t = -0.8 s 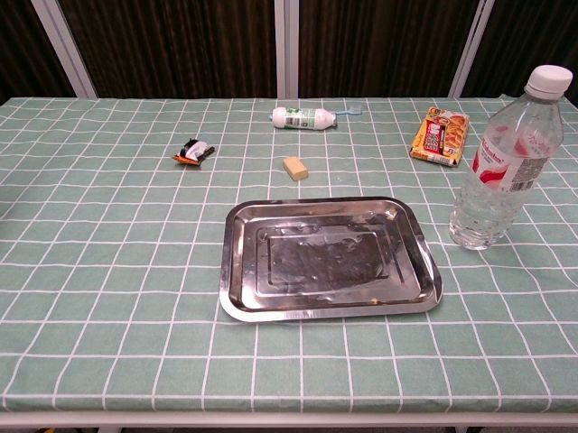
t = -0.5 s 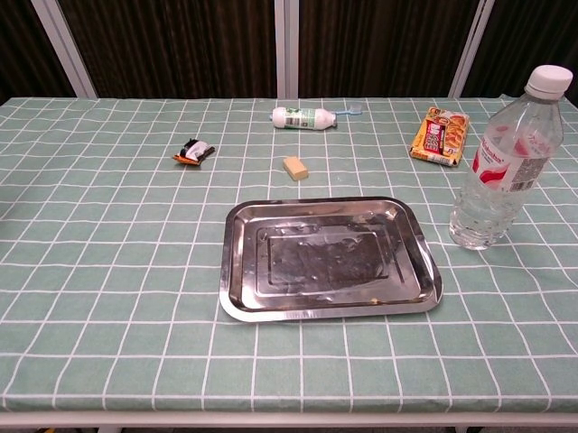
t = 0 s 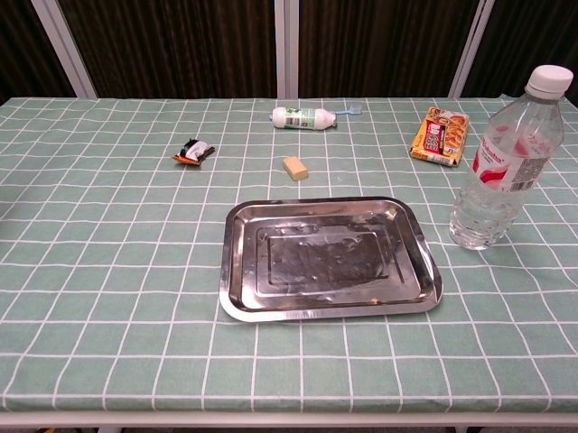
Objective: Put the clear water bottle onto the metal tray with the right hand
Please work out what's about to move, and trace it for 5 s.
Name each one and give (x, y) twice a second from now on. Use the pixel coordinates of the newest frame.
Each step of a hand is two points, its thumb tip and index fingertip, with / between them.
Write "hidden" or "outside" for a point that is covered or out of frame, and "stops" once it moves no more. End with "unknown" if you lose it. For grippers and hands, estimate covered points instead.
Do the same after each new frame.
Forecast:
clear water bottle: (507, 165) (507, 165) (499, 165) (493, 74) (525, 48) (511, 56) (535, 70) (573, 77) (571, 75) (519, 96) (351, 159)
right robot hand: outside (508, 201)/(522, 133) (478, 198)/(475, 159) (456, 92)/(447, 78) (479, 64)/(481, 48) (459, 73)/(467, 54) (484, 91)/(488, 75) outside outside (471, 119)/(477, 102) (309, 187)/(311, 168)

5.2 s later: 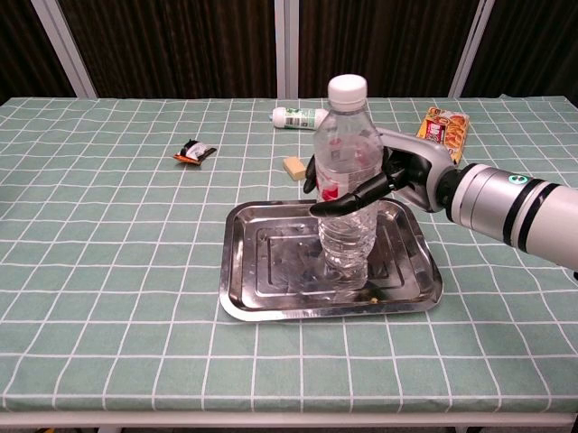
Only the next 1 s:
right robot hand: (310, 210)/(305, 189) (391, 216)/(372, 115) outside

